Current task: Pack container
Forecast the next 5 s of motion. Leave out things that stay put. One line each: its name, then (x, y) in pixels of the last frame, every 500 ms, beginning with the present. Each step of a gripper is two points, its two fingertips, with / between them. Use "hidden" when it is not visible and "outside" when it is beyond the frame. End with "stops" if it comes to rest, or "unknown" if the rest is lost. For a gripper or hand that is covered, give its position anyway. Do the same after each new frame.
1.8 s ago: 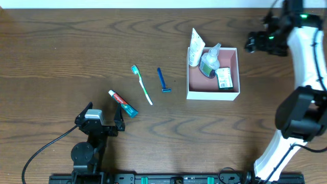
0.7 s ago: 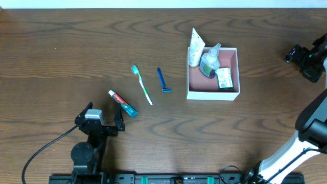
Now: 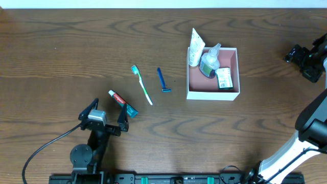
robot's left gripper: (99, 98)/(125, 104) (110, 70)/(134, 77) (103, 71)/(126, 67) (103, 94)/(123, 79) (109, 101)/(126, 86) (110, 105)/(127, 90) (111, 106)/(128, 91) (112, 107)/(129, 92) (113, 107)/(129, 92) (113, 110)/(129, 95) (117, 106)/(126, 98)

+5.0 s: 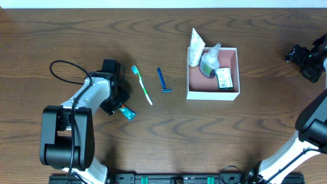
Colgate toothpaste tube: (121, 107) (121, 107) (121, 107) (121, 107) (121, 107) (121, 107) (119, 110) (118, 109) (127, 75) (177, 64) (192, 65)
robot's left gripper: (117, 106)/(126, 98) (119, 105)/(124, 100) (118, 101)/(122, 96) (115, 104)/(124, 96) (116, 106)/(125, 98) (117, 108)/(125, 100) (118, 108)/(123, 104) (119, 107)/(122, 104) (126, 72)/(129, 70) (184, 58)/(188, 57) (202, 59)/(206, 60)

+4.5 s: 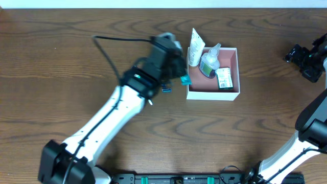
Colgate toothpaste tube: (177, 64) (192, 65) (198, 66) (203, 66) (209, 69) (206, 79) (203, 83) stops
robot's left gripper: (184, 58)/(188, 57) (202, 59)/(206, 60) (202, 58)/(205, 58) (204, 59)/(207, 57) (215, 65)/(218, 63) (213, 68)/(220, 62) (204, 69)/(217, 63) (136, 61)/(149, 51) (130, 76)/(144, 68) (135, 85)/(149, 78) (139, 89)/(154, 82)

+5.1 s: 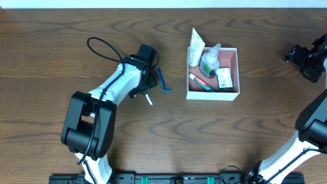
green and white toothbrush: (142, 85) (142, 85) (142, 85) (141, 85) (140, 86) (140, 86) (146, 65) (209, 54) (220, 65) (217, 64) hidden
robot's left gripper: (139, 89)/(153, 82) (139, 91)/(153, 84) (141, 93)/(154, 85) (141, 92)/(155, 85) (145, 92)/(152, 88) (148, 90)/(149, 89) (155, 68)/(156, 67) (210, 58)/(210, 59) (219, 65)/(219, 65) (216, 65)/(217, 66) (206, 56)/(213, 67)

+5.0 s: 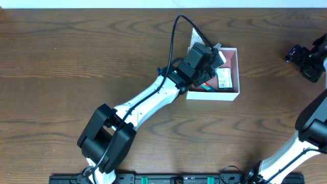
blue disposable razor: (163, 81) hidden (163, 81) (163, 81) (163, 81) (163, 81) (163, 81) (162, 81) (156, 84) (150, 86) (148, 87)
robot's left gripper: (206, 56)/(213, 67) (195, 50)/(208, 67) (163, 51)/(186, 61) (145, 58)/(168, 54) (147, 75)/(168, 69) (149, 77)/(169, 71) (148, 79)/(168, 74) (147, 83)/(167, 77) (144, 86)/(165, 80) (142, 86)/(157, 82) (148, 85)/(155, 83)

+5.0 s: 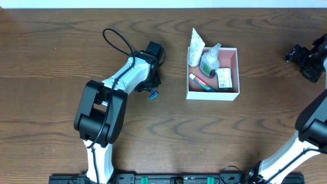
blue disposable razor: (148, 87) (150, 86) (151, 80) (153, 74) hidden hidden (209, 90) stops
robot's left gripper: (148, 85)/(155, 83) (152, 84)/(157, 83) (155, 84)/(155, 84) (158, 67)/(159, 67) (214, 54)/(215, 54) (220, 61)/(225, 64) (209, 63)/(221, 71) (137, 71)/(163, 74) (134, 77)/(161, 78) (136, 77)/(162, 80) (125, 75)/(151, 77)

